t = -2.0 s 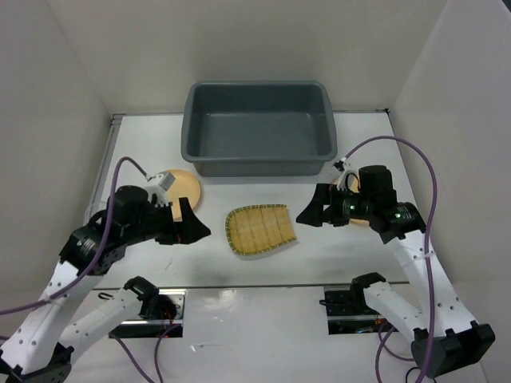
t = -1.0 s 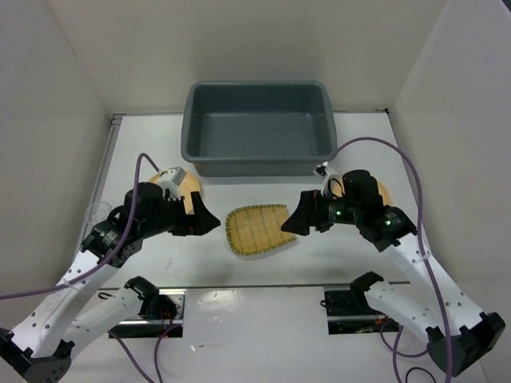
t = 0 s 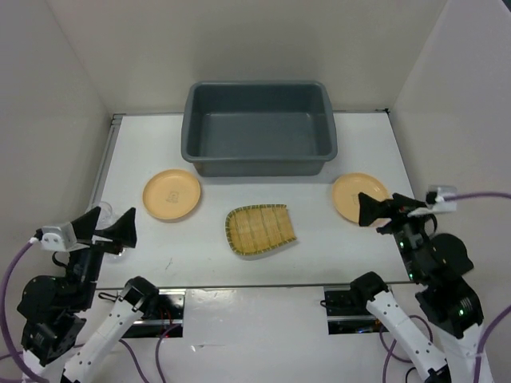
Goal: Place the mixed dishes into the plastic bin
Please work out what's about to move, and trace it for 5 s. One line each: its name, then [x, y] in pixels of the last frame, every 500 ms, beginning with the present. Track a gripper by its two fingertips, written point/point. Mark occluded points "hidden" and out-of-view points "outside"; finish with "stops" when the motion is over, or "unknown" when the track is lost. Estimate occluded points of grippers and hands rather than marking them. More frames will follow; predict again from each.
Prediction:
robot's left gripper: [101, 204]/[134, 206] [152, 202]/[182, 211] [146, 220]/[175, 220] [166, 218]/[192, 230] [180, 222]/[201, 241] [171, 218]/[194, 235] [151, 222]/[180, 222] [146, 220]/[175, 220] [149, 217]/[178, 222] stops
robot's right gripper: [360, 189]/[392, 190] [365, 196]/[396, 199] [356, 195]/[386, 197] [344, 200]/[372, 203] [341, 201]/[372, 199] [334, 205]/[364, 198] [330, 207]/[360, 198] [329, 208]/[358, 198] [328, 208]/[357, 198] stops

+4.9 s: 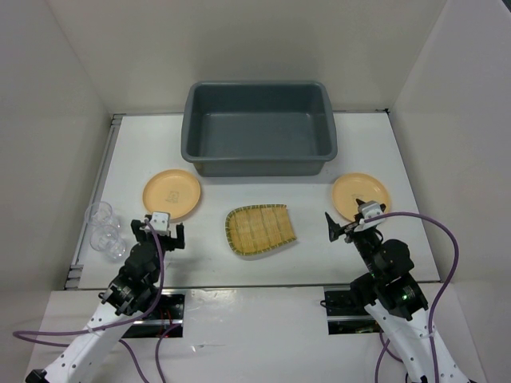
robot's right gripper: [325, 211]/[354, 198] [319, 214]/[346, 198] [325, 205]/[353, 190] [336, 205]/[363, 189] [328, 210]/[352, 195] [327, 208]/[353, 194] [326, 209]/[352, 194] [326, 208]/[353, 193] [331, 205]/[357, 193] [362, 198]/[383, 186] [351, 186]/[359, 192]

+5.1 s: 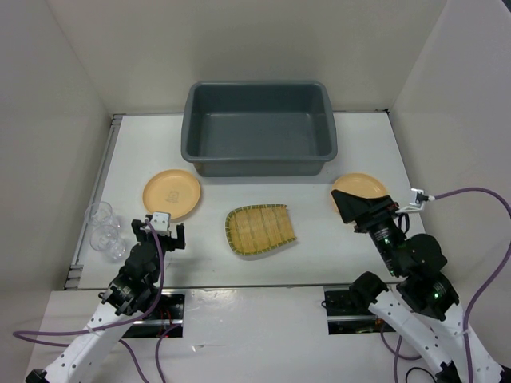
woven bamboo tray: [259, 229] [259, 229] [259, 229] [259, 229] [259, 229] [259, 229] [259, 229] [259, 229] [259, 229] [259, 229] [265, 206]
robot's left gripper: [153, 219]/[182, 222] [151, 218]/[180, 220] [123, 194]/[136, 191] [189, 225]/[199, 223] [192, 235]/[217, 235] [196, 239]/[221, 241] [205, 247]/[227, 248] [218, 246]/[240, 242] [215, 248]/[236, 237] [233, 239]/[248, 227] [240, 235]/[240, 234]
robot's right gripper: [332, 188]/[343, 194] [313, 200]/[323, 203] [277, 216]/[293, 224] [284, 231]/[296, 243] [291, 239]/[295, 258] [263, 227]/[282, 245] [250, 225]/[271, 239] [256, 226]/[279, 239] [276, 212]/[297, 226] [285, 213]/[306, 227] [289, 214]/[309, 228]

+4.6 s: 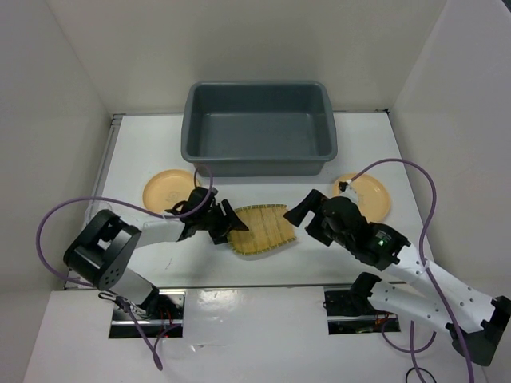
woven bamboo tray: [259, 229] [267, 200] [274, 171] [272, 127] [260, 141] [261, 152] stops
robot's left gripper: [235, 238]/[247, 228] [238, 234]/[239, 233] [245, 181]/[245, 181] [249, 125]/[250, 125] [237, 142]/[238, 142] [240, 158]/[241, 157] [220, 139]/[239, 129] [219, 106]/[243, 97] [239, 120]/[264, 114] [239, 121]/[263, 115] [227, 121]/[249, 113]
robot's right gripper: [285, 213]/[306, 227] [290, 214]/[309, 228] [303, 209]/[319, 221] [300, 208]/[319, 215] [300, 201]/[321, 207] [295, 193]/[319, 200] [337, 171]/[359, 190] [354, 182]/[369, 206] [358, 211]/[366, 238] [363, 213]/[365, 236] [358, 219]/[358, 221]

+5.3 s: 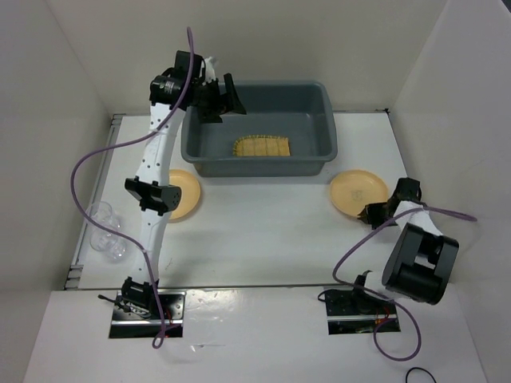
woven bamboo tray: [261, 152] [257, 152] [243, 152] stops
round orange plate: [359, 193] [363, 149] [341, 111] [325, 96] [254, 90] [252, 122] [248, 140] stops
grey plastic bin: [259, 128] [254, 128] [240, 128] stops
robot's left gripper: [222, 120]/[244, 111] [209, 116]/[231, 106] [198, 100]/[222, 90] [198, 99]/[223, 90] [186, 112]/[213, 101] [170, 131]/[198, 118] [150, 180]/[170, 159] [155, 180]/[174, 160] [154, 200]/[175, 182] [140, 201]/[164, 189] [127, 213]/[151, 202]
robot's right gripper: [359, 216]/[359, 216] [367, 169]/[367, 170] [354, 133]/[355, 134] [338, 100]/[338, 100] [275, 116]/[275, 116] [271, 136]/[271, 136] [269, 153]/[272, 154] [265, 139]/[284, 149] [285, 87]/[305, 96] [285, 91]/[305, 99] [284, 91]/[304, 100]

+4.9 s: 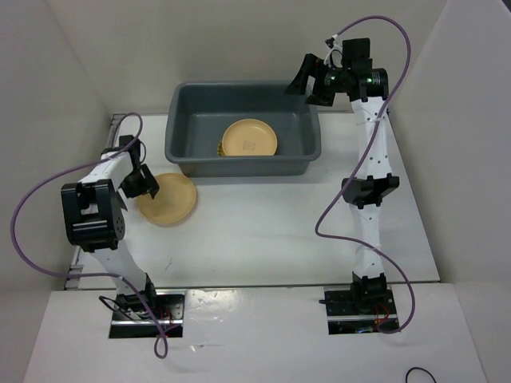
round orange plate: [167, 198] [169, 198] [192, 199] [220, 211] [247, 212] [257, 143] [252, 126] [246, 134] [249, 136] stops
robot's left gripper: [127, 209]/[151, 198] [143, 213]/[163, 202] [167, 208]/[167, 208] [193, 219]/[193, 219] [223, 217]/[223, 217] [239, 135]/[239, 135] [222, 135]/[222, 135] [221, 143]/[221, 143] [223, 143]/[225, 143] [215, 146]/[236, 136] [97, 103]/[124, 82]
robot's right gripper: [285, 91]/[304, 100] [284, 91]/[303, 100] [286, 91]/[305, 99] [295, 88]/[313, 98] [313, 82]/[329, 95] [323, 77]/[338, 89] [329, 76]/[343, 85] stops

